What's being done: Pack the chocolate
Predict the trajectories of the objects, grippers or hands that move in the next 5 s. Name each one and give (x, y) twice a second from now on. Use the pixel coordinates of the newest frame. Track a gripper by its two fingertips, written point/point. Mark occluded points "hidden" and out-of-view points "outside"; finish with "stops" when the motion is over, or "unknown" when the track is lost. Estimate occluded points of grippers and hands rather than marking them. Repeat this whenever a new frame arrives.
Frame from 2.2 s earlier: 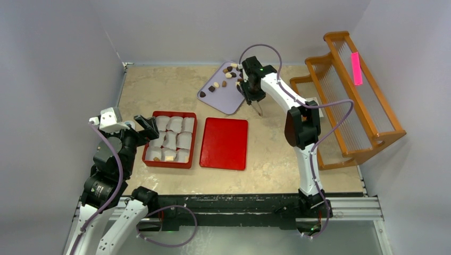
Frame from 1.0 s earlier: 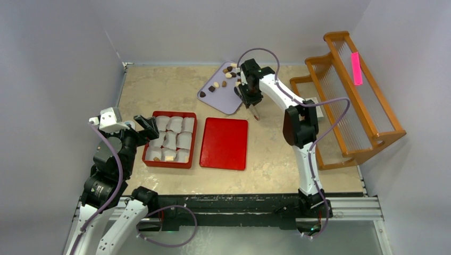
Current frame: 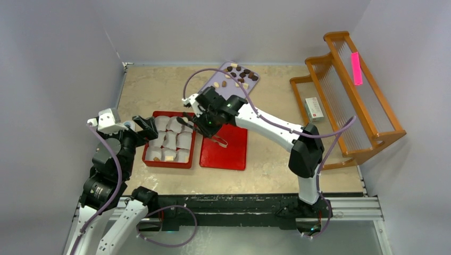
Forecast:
black-tipped metal tongs: (202, 132) (202, 140) (202, 145) (201, 142) (200, 132) (202, 127) (204, 123) (215, 114) (241, 94) (248, 90) (250, 91)
robot's left gripper: (128, 124)/(152, 117) (127, 124)/(151, 117) (127, 124)/(151, 117) (127, 124)/(151, 117) (133, 123)/(156, 117) (158, 122)/(176, 116) (166, 126)/(184, 120) (155, 122)/(177, 118) stops
robot's right gripper: (206, 135)/(209, 131) (204, 145)/(207, 141) (204, 150)/(208, 145) (203, 147)/(206, 142) (202, 134)/(206, 129) (199, 135)/(203, 129) (200, 130)/(204, 125) (217, 111)/(221, 108) (244, 96)/(249, 93) (252, 90)/(258, 88) (250, 94)/(254, 93)

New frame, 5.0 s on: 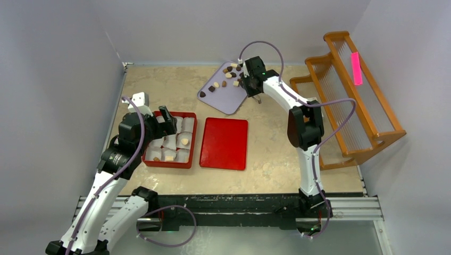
black-tipped metal tongs: (250, 91) (249, 91) (239, 94) (207, 112) (191, 129) (188, 137) (187, 136) (188, 133) (207, 112) (223, 97) (223, 95)
robot's left gripper: (152, 123)/(175, 119) (152, 123)/(174, 119) (150, 123)/(173, 118) (143, 122)/(166, 117) (137, 122)/(160, 116) stops
robot's right gripper: (250, 94)/(254, 93) (251, 95)/(254, 94) (239, 95)/(242, 94) (206, 114)/(209, 112) (191, 132)/(194, 130) (189, 140)/(192, 137) (188, 138)/(192, 135) (188, 138)/(192, 135) (206, 116)/(210, 113) (223, 96)/(227, 93) (223, 97)/(228, 94)

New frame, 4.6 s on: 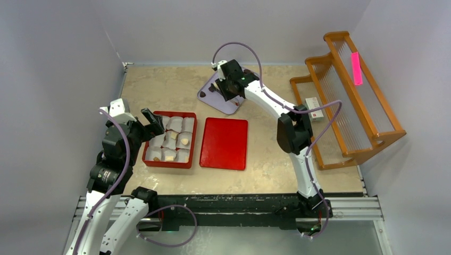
black-tipped metal tongs: (225, 95) (222, 95) (223, 97) (224, 99) (219, 97) (194, 118) (182, 134) (178, 138) (176, 138) (178, 135) (192, 122)
square dark chocolate: (211, 89) (211, 89) (211, 89) (211, 89) (205, 83) (175, 107) hidden hidden (156, 138) stops
robot's right gripper: (225, 97)/(229, 94) (223, 97)/(228, 94) (223, 99)/(227, 96) (224, 102)/(228, 99) (220, 99)/(223, 97) (196, 119)/(198, 116) (180, 136)/(182, 133) (176, 141)/(179, 138) (175, 141)/(179, 137) (176, 140)/(180, 137) (188, 124)/(192, 121)

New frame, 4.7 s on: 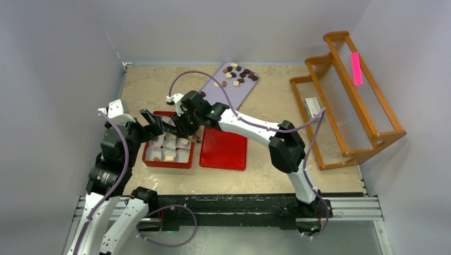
black-tipped metal tongs: (179, 132) (202, 114) (226, 96) (233, 94) (230, 94) (230, 95) (232, 97) (229, 95) (204, 112) (199, 125) (201, 129)
oval light-brown chocolate: (224, 84) hidden hidden hidden (224, 84) hidden hidden hidden hidden (183, 112) (185, 116)
robot's right gripper: (179, 135)/(182, 131) (205, 109)/(209, 107) (227, 98)/(232, 95) (233, 97)/(238, 95) (229, 97)/(235, 95) (230, 98)/(234, 96) (232, 100)/(235, 99) (229, 98)/(232, 97) (203, 116)/(206, 114) (199, 129)/(202, 126) (202, 131)/(205, 128)

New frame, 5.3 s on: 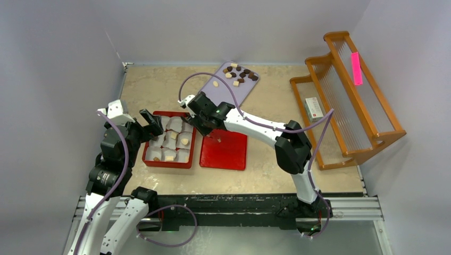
black-tipped metal tongs: (202, 130) (202, 130) (206, 113) (235, 95) (238, 94) (239, 95) (239, 97) (240, 98) (240, 98) (232, 100) (209, 113)
square white chocolate: (236, 83) (236, 83) (236, 83) hidden hidden hidden hidden hidden (235, 82) (222, 83) (195, 97)
robot's right gripper: (202, 131)/(205, 128) (202, 130)/(205, 127) (206, 116)/(210, 112) (235, 97)/(240, 95) (238, 97)/(244, 95) (239, 100)/(245, 98) (239, 99)/(246, 97) (241, 100)/(246, 99) (241, 100)/(245, 99) (237, 98)/(241, 97) (211, 116)/(214, 114)

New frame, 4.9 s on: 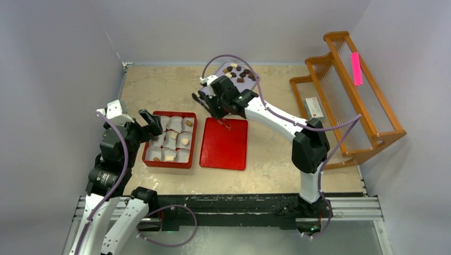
black-tipped metal tongs: (211, 111) (195, 127) (193, 130) (192, 128) (192, 127) (213, 104) (239, 93) (243, 93) (245, 94) stops
square white chocolate: (197, 94) (177, 113) (176, 116) (178, 125) stops
robot's right gripper: (213, 114)/(217, 112) (196, 129)/(199, 127) (194, 133)/(198, 129) (193, 132)/(197, 127) (194, 130)/(198, 125) (214, 107)/(219, 104) (240, 96)/(245, 94) (243, 98)/(249, 96) stops

